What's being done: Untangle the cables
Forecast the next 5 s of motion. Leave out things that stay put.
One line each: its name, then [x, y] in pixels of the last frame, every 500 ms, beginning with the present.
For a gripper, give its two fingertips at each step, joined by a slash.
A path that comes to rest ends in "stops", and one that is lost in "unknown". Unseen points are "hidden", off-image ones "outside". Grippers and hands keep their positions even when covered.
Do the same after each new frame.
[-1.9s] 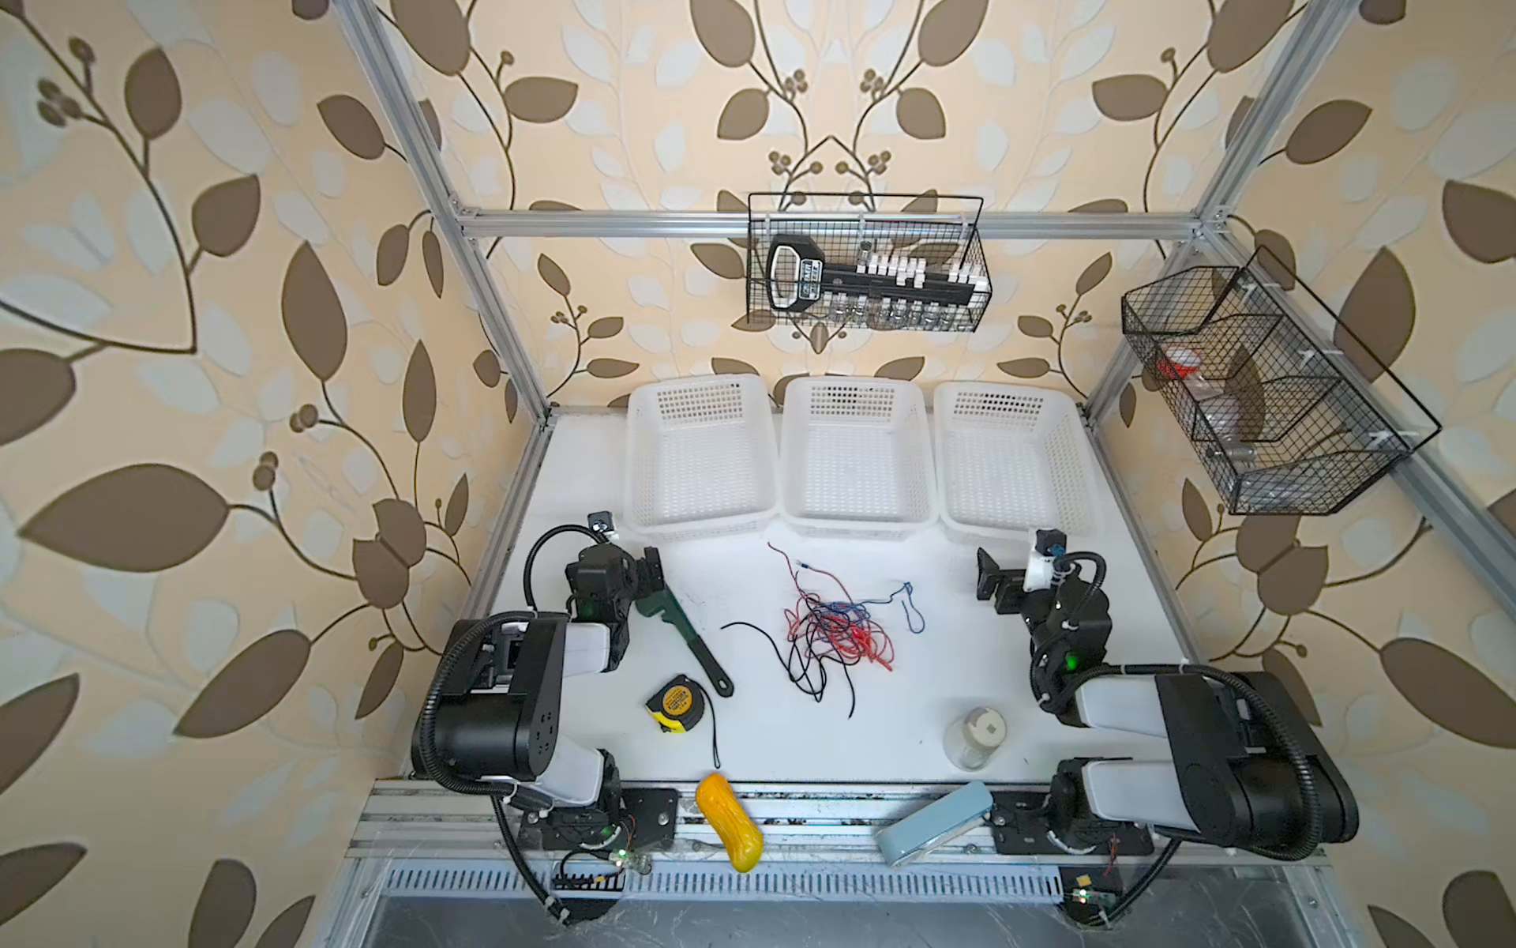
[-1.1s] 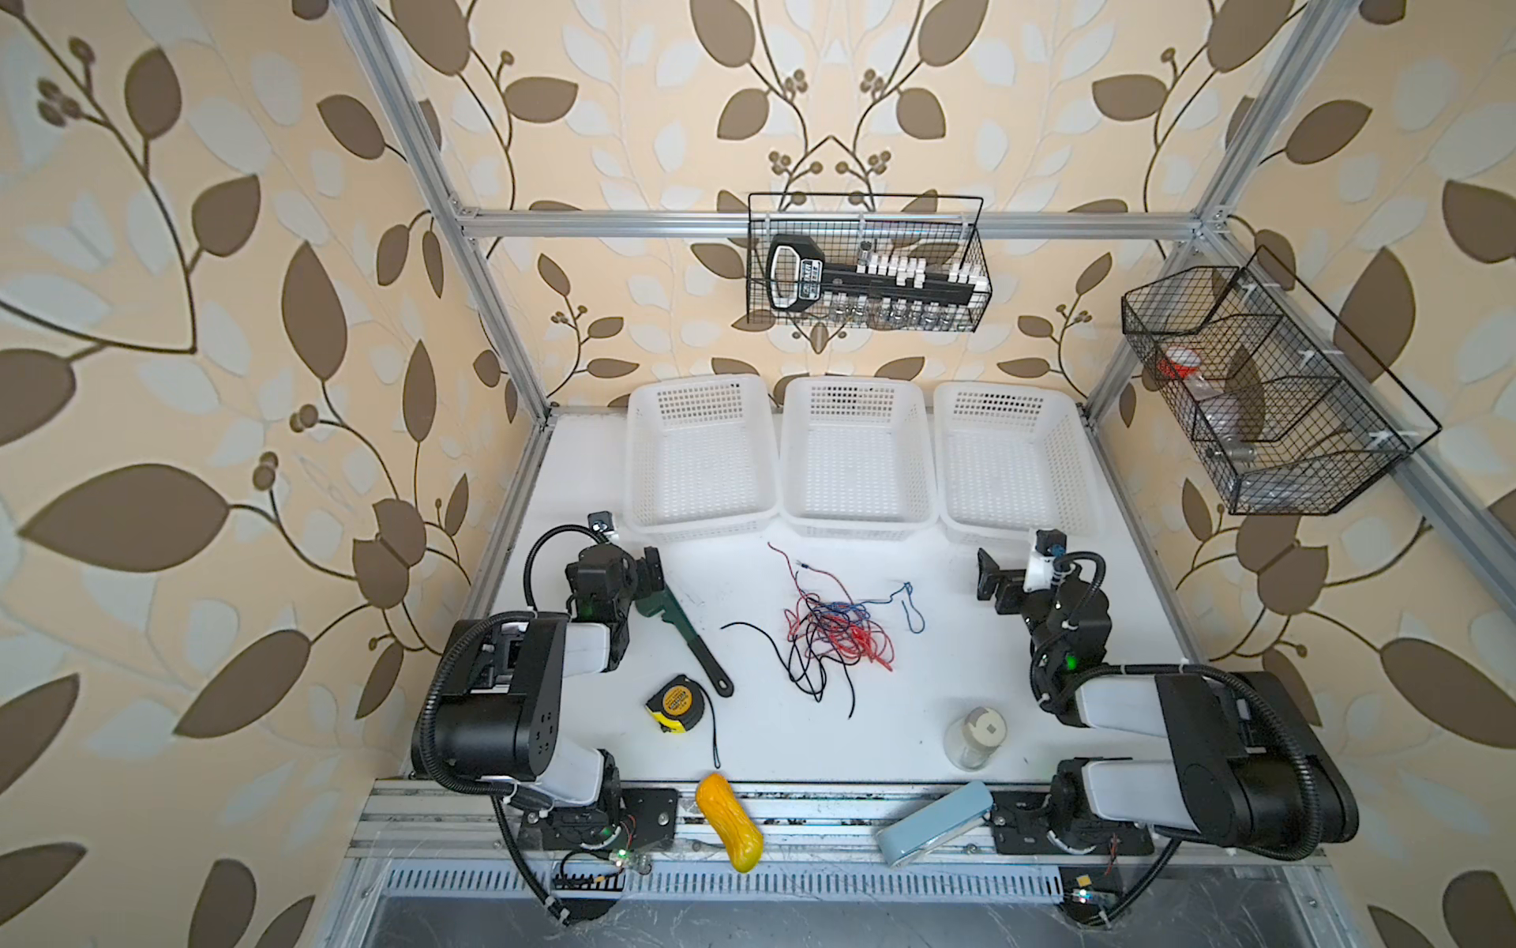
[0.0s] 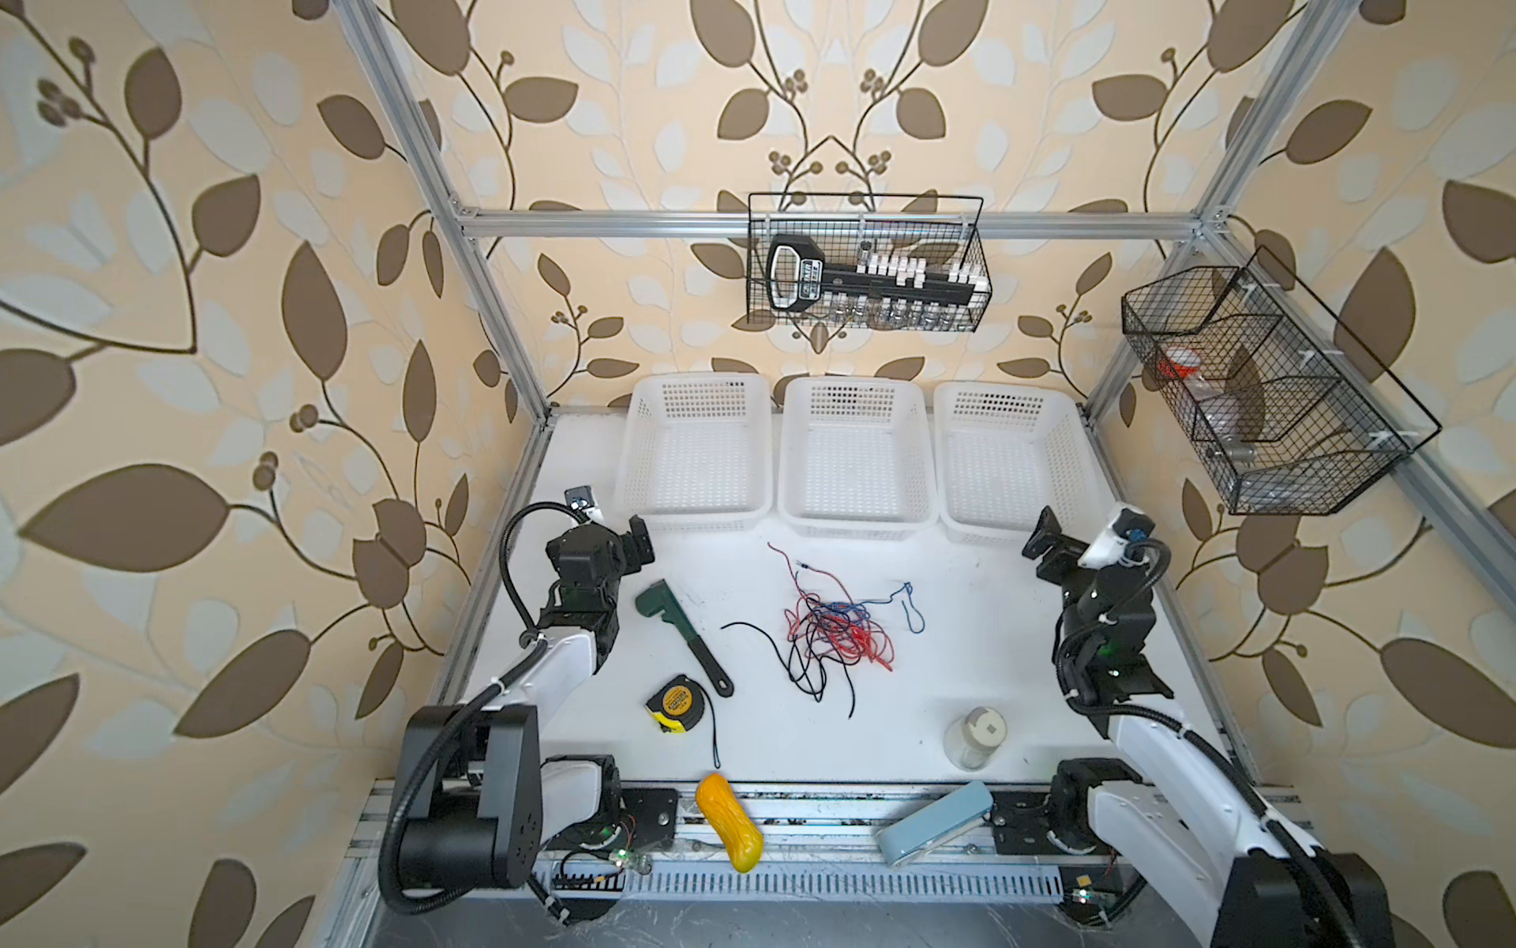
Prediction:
blue cable: [867, 602] [867, 602] [867, 602] [866, 603] [864, 605] [862, 605] [862, 583] [862, 550] [860, 541] [858, 537] [861, 528]
blue cable: [836, 623] [836, 623] [836, 623] [836, 623] [837, 624] [843, 626] [843, 616] [849, 591] [850, 585] stops
black cable: [793, 656] [793, 656] [793, 656] [793, 656] [794, 658] [809, 677] [840, 674] [859, 639] [868, 634] stops
black cable: [822, 659] [822, 659] [822, 659] [822, 659] [823, 660] [842, 671] [871, 663] [876, 625] [871, 616] stops
red cable: [836, 626] [836, 626] [836, 626] [836, 626] [837, 627] [844, 638] [849, 626] [854, 599] [851, 594] stops
left gripper: [623, 526]/[642, 517] [632, 505]/[651, 498] [760, 564]/[760, 607] [787, 573]/[785, 615] [809, 581]/[806, 622] [815, 589]/[810, 630] [813, 586]/[808, 630] [833, 568]/[825, 613] [850, 555]/[841, 598] stops
right gripper: [1023, 552]/[1047, 507] [1016, 550]/[1028, 500] [957, 592]/[950, 550] [920, 599]/[916, 562] [892, 604]/[891, 574] [890, 598]/[892, 573] [887, 568]/[887, 544] [890, 526]/[886, 508] stops

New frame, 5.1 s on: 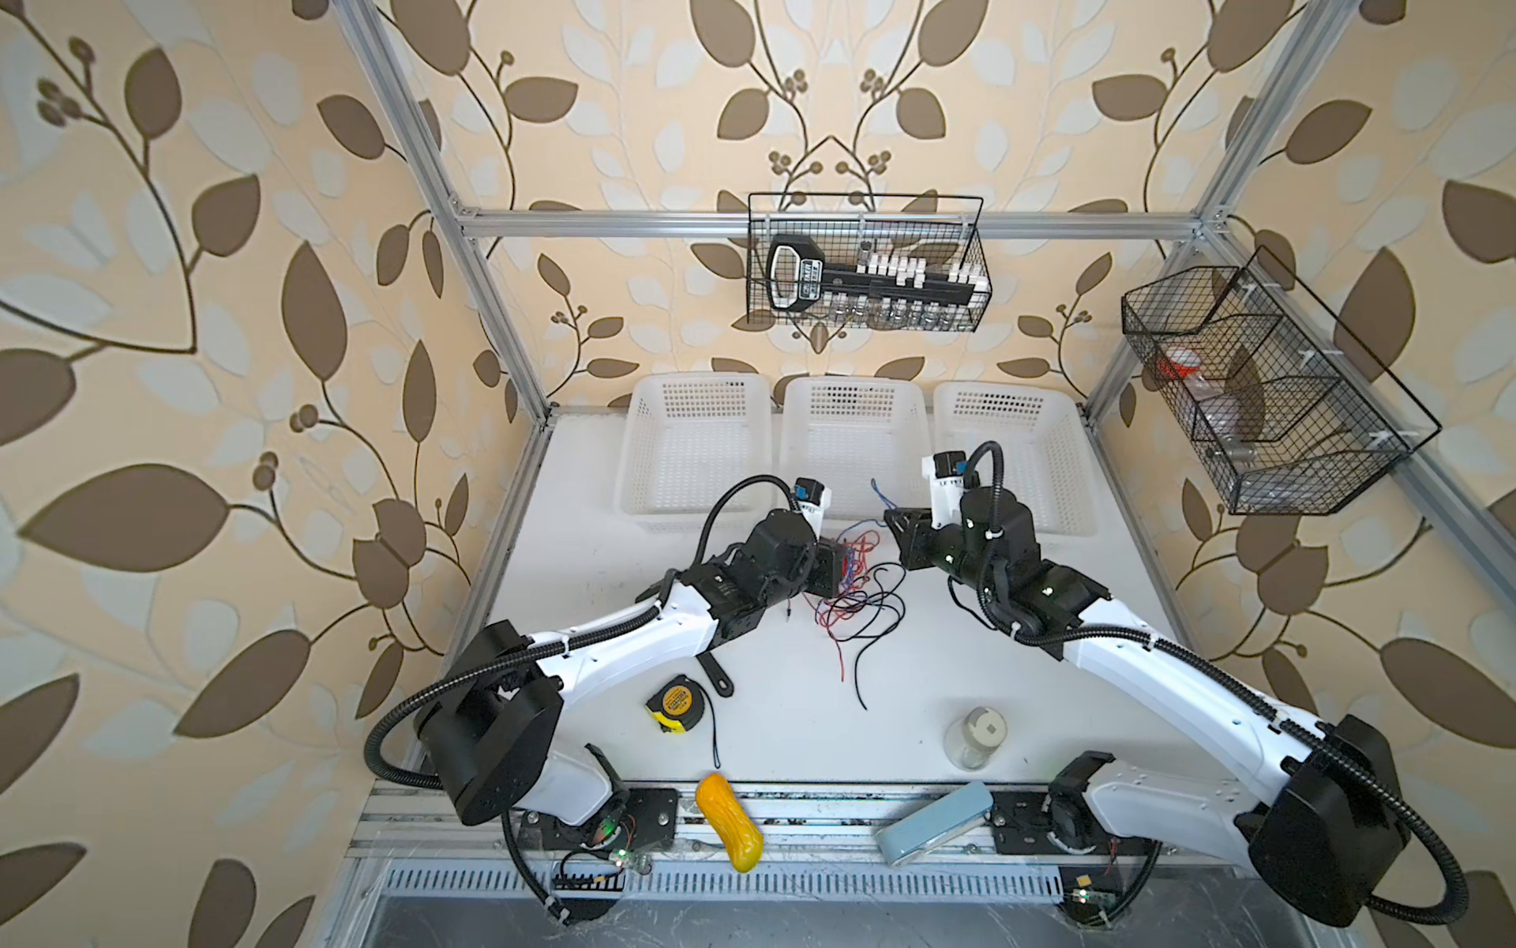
blue cable: [862, 526] [863, 519] [865, 519] [865, 517] [862, 514] [854, 503] [847, 492] [774, 456] [726, 449] [728, 481] [722, 478]
blue cable: [846, 578] [846, 578] [850, 576] [853, 576] [855, 576] [870, 577] [884, 578] stops
left gripper: [846, 550]/[838, 585] [840, 545]/[833, 583] [846, 547]/[838, 583] [843, 545]/[836, 583] [843, 543]/[836, 581] [834, 537]/[828, 573] [825, 532]/[821, 565] [766, 495]/[763, 522] [732, 456]/[726, 480] [735, 457]/[728, 483] [760, 460]/[762, 498]
right gripper: [891, 526]/[886, 512] [899, 589]/[878, 547] [884, 597]/[860, 555] [872, 581]/[853, 545] [867, 571]/[850, 545] [883, 586]/[873, 557] [898, 600]/[895, 570] [906, 594]/[901, 564] [903, 573]/[896, 555] stops

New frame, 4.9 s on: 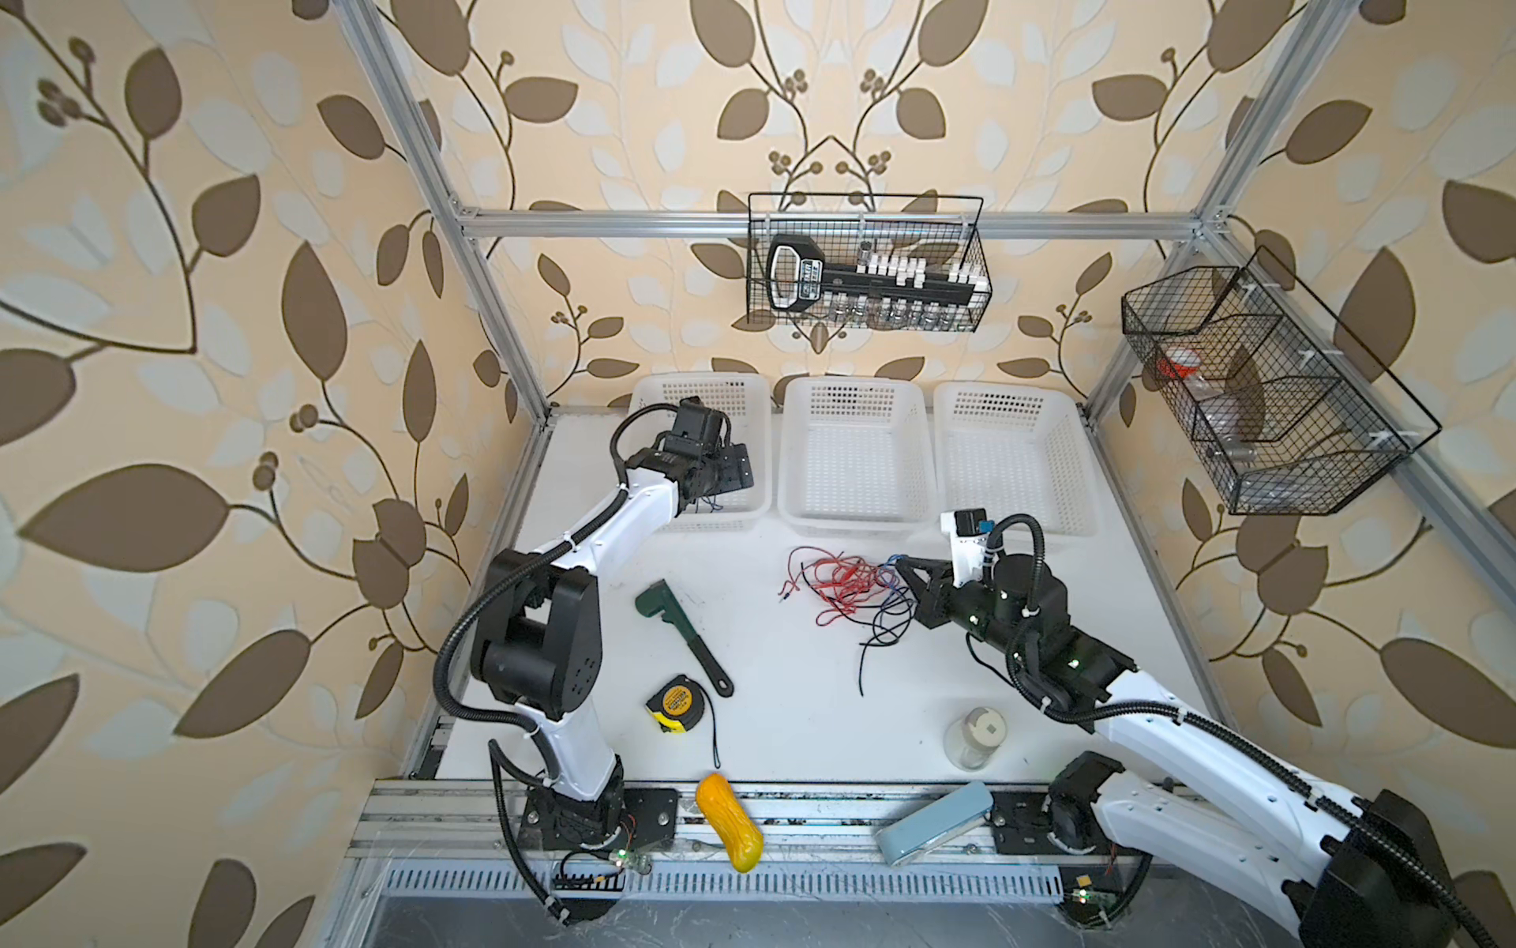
blue cable: [888, 578] [886, 571] [884, 557] [878, 555] [871, 555] [867, 553] [865, 545] [855, 537] [853, 532] [839, 528] [821, 524]
left gripper: [746, 446]/[751, 483] [817, 519]/[808, 557] [847, 543]/[829, 581] [866, 551]/[845, 589] [867, 550]/[850, 584] [869, 548]/[854, 574] [866, 546]/[853, 569] [849, 539]/[841, 567] [846, 534]/[838, 565] [835, 533]/[829, 564] [822, 533]/[817, 564]
right gripper: [902, 574]/[895, 557] [900, 566]/[893, 550] [896, 549]/[889, 532] [888, 545]/[881, 529] [880, 547]/[873, 532] [879, 547]/[872, 533] [886, 561]/[874, 535] [909, 589]/[891, 556] [903, 604]/[888, 581] [906, 590]/[895, 570] [913, 568]/[907, 551]

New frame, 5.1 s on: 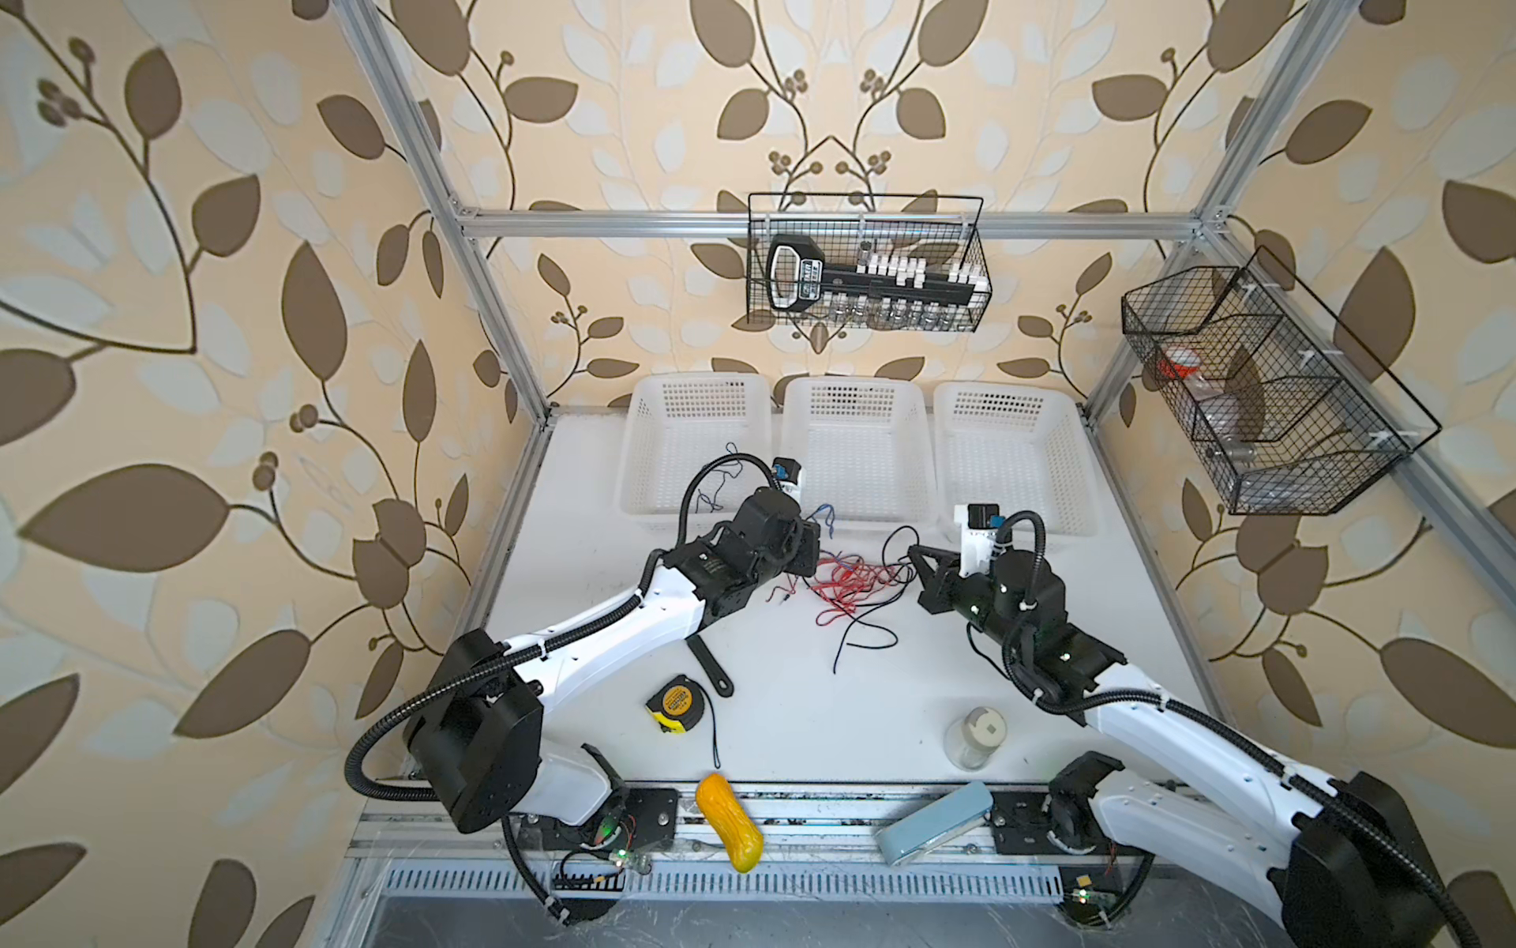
blue cable: [817, 524] [760, 468] [743, 467] [737, 472] [732, 476] [732, 476] [732, 476] [732, 476] [732, 476] hidden hidden
black cable: [881, 585] [885, 593] [888, 597] [887, 595] [886, 592] [884, 578] [880, 578] [877, 572] [874, 562] [879, 533] [880, 519]
left gripper: [820, 533]/[815, 564] [766, 482]/[764, 509] [752, 468]/[750, 494] [757, 462]/[757, 495] [765, 455]/[767, 498] [843, 533]/[827, 578] [872, 548]/[847, 592] [880, 542]/[857, 575] [874, 521]/[860, 538] [874, 488]/[862, 502] [875, 484]/[863, 497]

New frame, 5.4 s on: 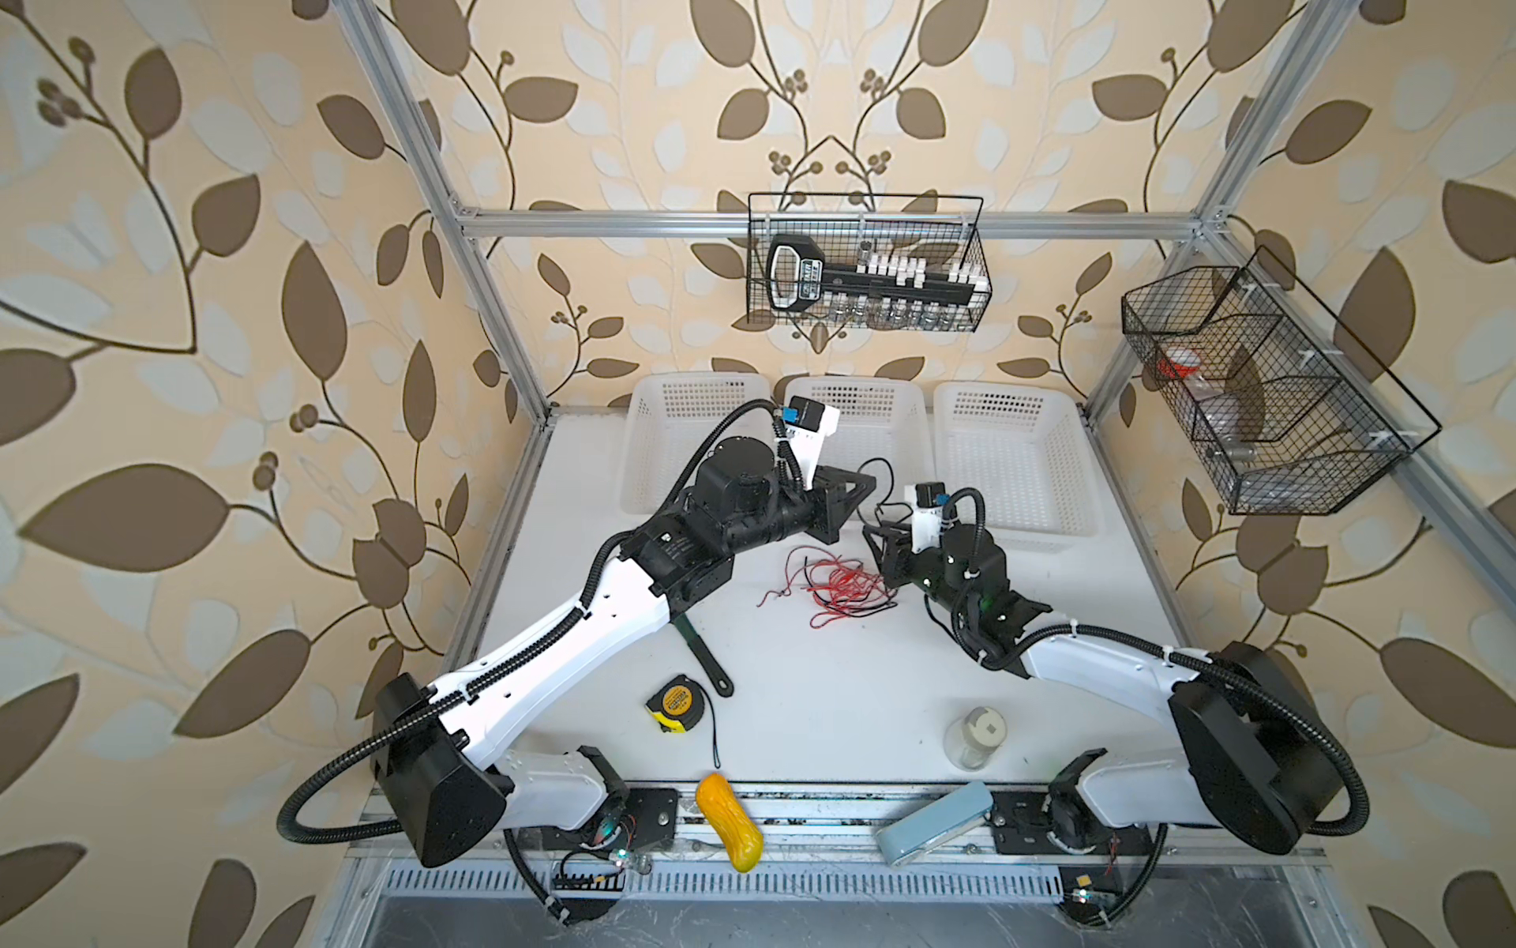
black cable: [881, 507] [875, 490] [881, 464] [864, 457] [837, 473] [824, 489] stops
black cable: [869, 595] [877, 599] [879, 602] [879, 602] [879, 602] [879, 602] [879, 602] [879, 602] [879, 603] [882, 605] [900, 607]
red cable: [834, 585] [838, 587] [838, 588] [838, 588] [838, 588] [838, 588] [838, 588] [840, 589] [841, 590] [845, 591] [865, 597]
left gripper: [876, 481]/[865, 493] [862, 470]/[852, 483] [871, 450]/[861, 469] [857, 438]/[850, 465] [844, 441]/[842, 470] [854, 443]/[853, 478] [859, 451]/[856, 493] [853, 496]/[844, 540] [852, 528]/[839, 570] stops
right gripper: [881, 571]/[865, 529] [893, 519]/[883, 493] [902, 471]/[897, 450] [898, 474]/[893, 438] [898, 502]/[888, 461] [906, 521]/[891, 479] [903, 562]/[887, 521] [913, 600]/[903, 563] [915, 613]/[914, 580] [906, 608]/[907, 579] [914, 564]/[907, 545]

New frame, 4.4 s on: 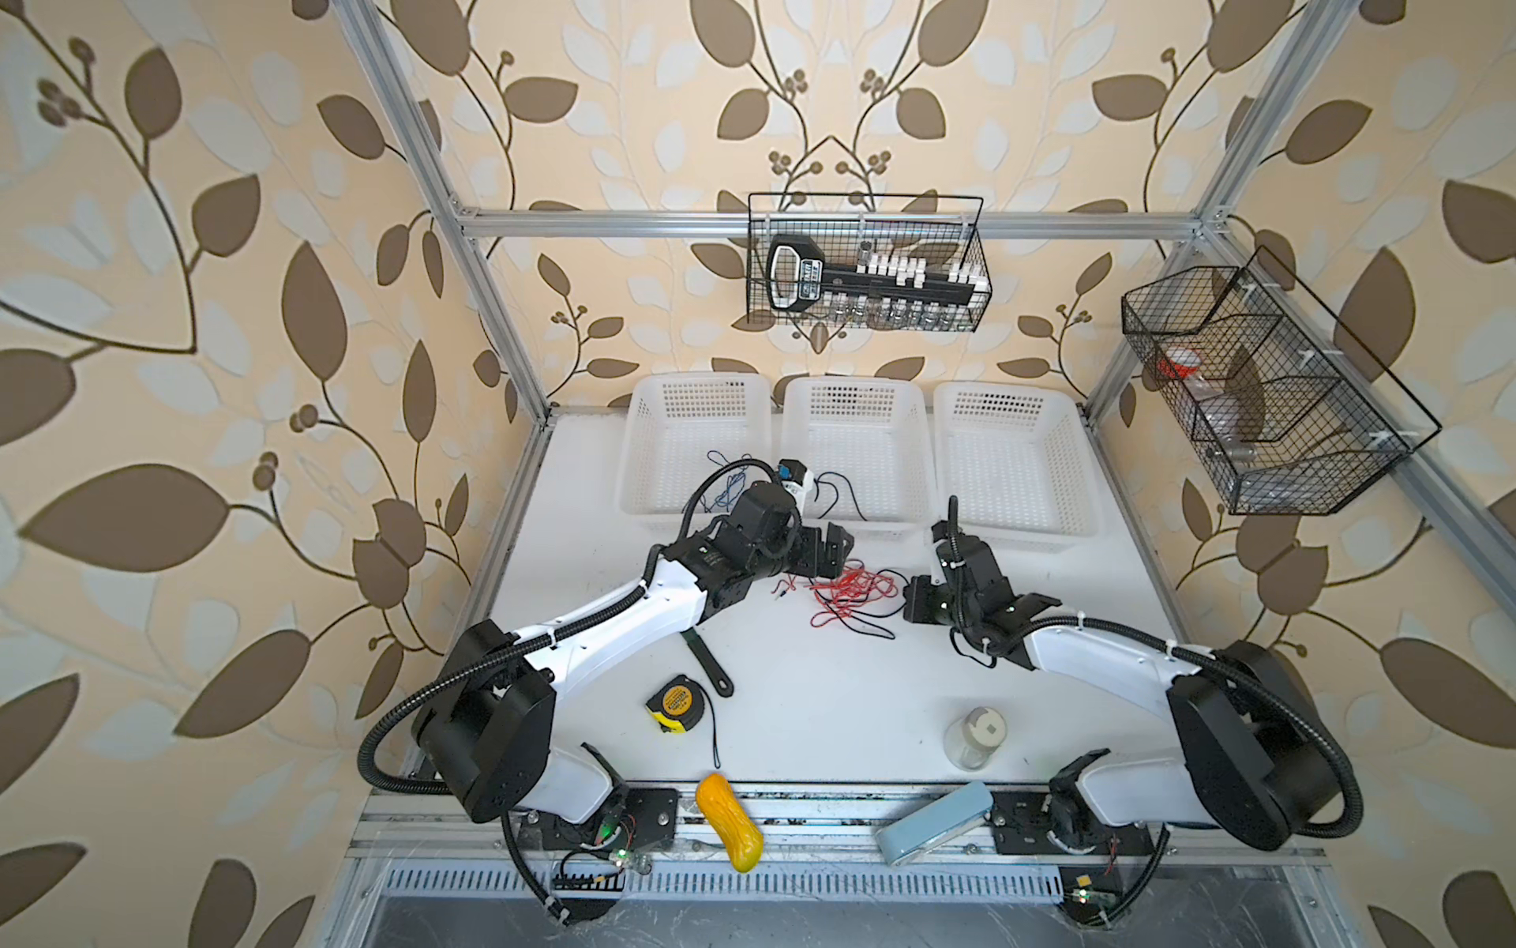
black cable: [879, 604] [897, 606] [892, 573] [881, 531] [873, 463] [867, 482] stops
left gripper: [853, 533]/[838, 576] [855, 535]/[838, 578] [852, 534]/[835, 578] [848, 531]/[831, 578] [830, 531]/[813, 580] [827, 535]/[812, 585] [825, 545]/[814, 593] [823, 556]/[816, 602] [822, 562]/[817, 607] [828, 563]/[822, 608] [848, 564]/[841, 609]
right gripper: [905, 616]/[907, 585] [913, 573]/[907, 552] [916, 542]/[909, 523] [919, 514]/[912, 495] [928, 439]/[923, 418] [893, 480]/[895, 443] [899, 520]/[897, 481] [909, 559]/[902, 520] [911, 590]/[903, 551] [906, 595]/[901, 558] [900, 583]/[893, 552]

